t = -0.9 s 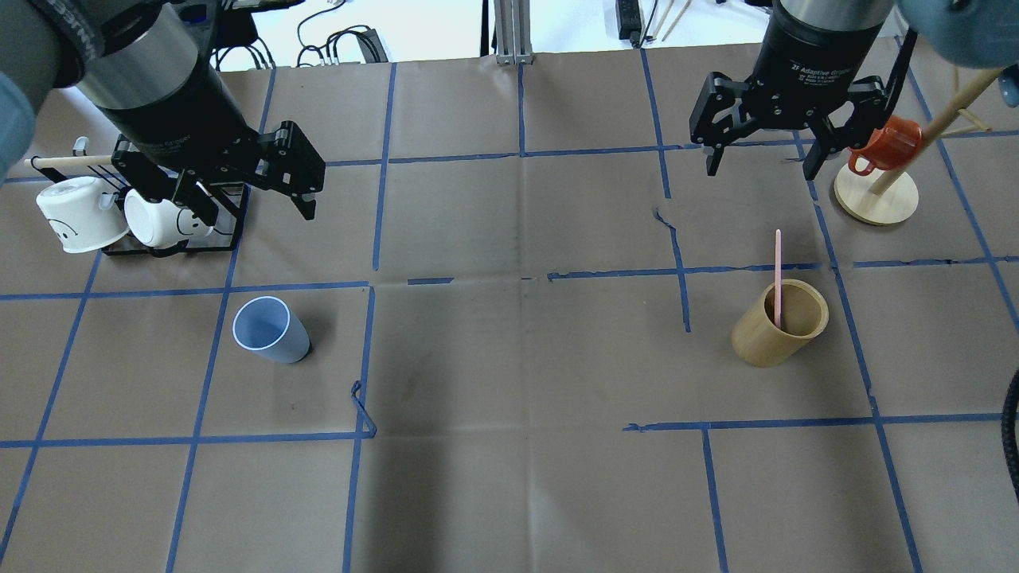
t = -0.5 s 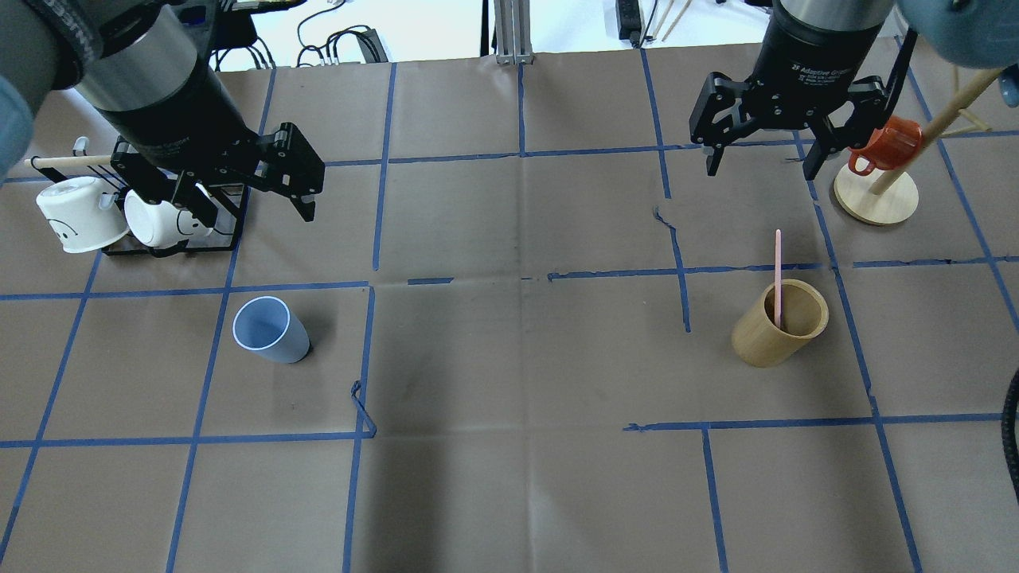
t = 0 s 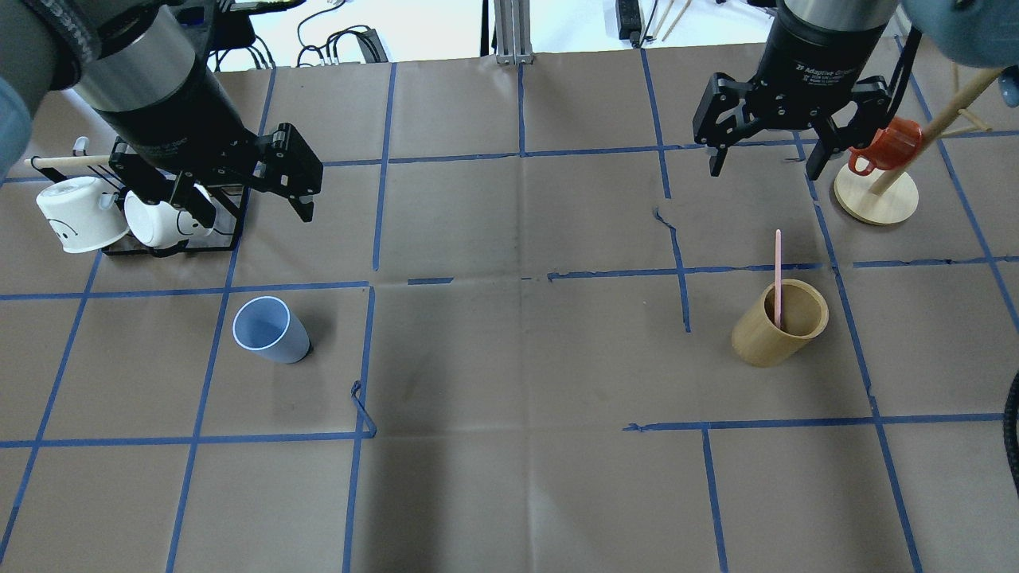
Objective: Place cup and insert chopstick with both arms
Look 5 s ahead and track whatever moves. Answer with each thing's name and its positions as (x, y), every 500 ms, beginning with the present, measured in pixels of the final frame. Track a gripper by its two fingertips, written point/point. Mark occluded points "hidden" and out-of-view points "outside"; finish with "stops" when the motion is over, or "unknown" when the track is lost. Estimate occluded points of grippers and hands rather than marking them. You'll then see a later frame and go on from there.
light blue cup: (271, 329) (271, 329) (271, 329) (271, 329) (271, 329) (308, 311) (360, 286) (420, 275) (486, 273) (524, 272) (524, 272)
pink chopstick: (777, 286) (777, 286) (777, 286) (777, 286) (777, 286) (779, 287) (781, 288) (790, 260) (804, 212) (782, 183) (745, 177)
robot's left gripper: (217, 220)/(307, 215) (207, 229)/(294, 231) (203, 271)/(275, 277) (240, 321)/(299, 326) (266, 326)/(303, 329) (288, 320)/(291, 321) (349, 285)/(351, 284) (485, 248)/(488, 248) (536, 259)/(540, 258) (510, 246)/(552, 236) (391, 196)/(463, 189)
robot's right gripper: (719, 171)/(808, 175) (789, 165)/(876, 161) (802, 187)/(881, 178) (757, 236)/(825, 226) (749, 254)/(811, 233) (749, 254)/(803, 235) (772, 242)/(778, 240) (788, 202)/(793, 200) (825, 125)/(830, 125) (796, 88)/(801, 88) (767, 93)/(772, 93)

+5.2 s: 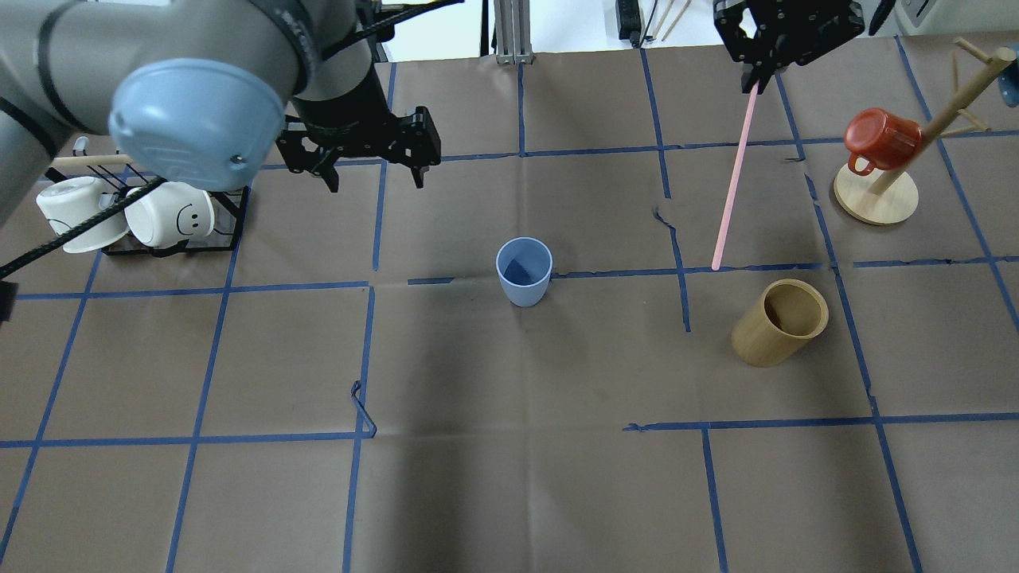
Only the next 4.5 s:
pink chopstick: (736, 175) (627, 146) (544, 149) (524, 185) (520, 215) (517, 229) stops
robot's left gripper: (342, 186)/(419, 181) (264, 169)/(350, 169) (251, 169)/(338, 169) (250, 170)/(337, 170) (250, 172)/(337, 172) stops
robot's right gripper: (747, 88)/(753, 88) (623, 53)/(628, 53) (541, 73)/(545, 74) (522, 119)/(526, 120) (521, 150)/(525, 150) (511, 158)/(539, 159) (535, 101)/(605, 104) (681, 90)/(766, 91) (721, 161)/(808, 167) (709, 158)/(795, 165)

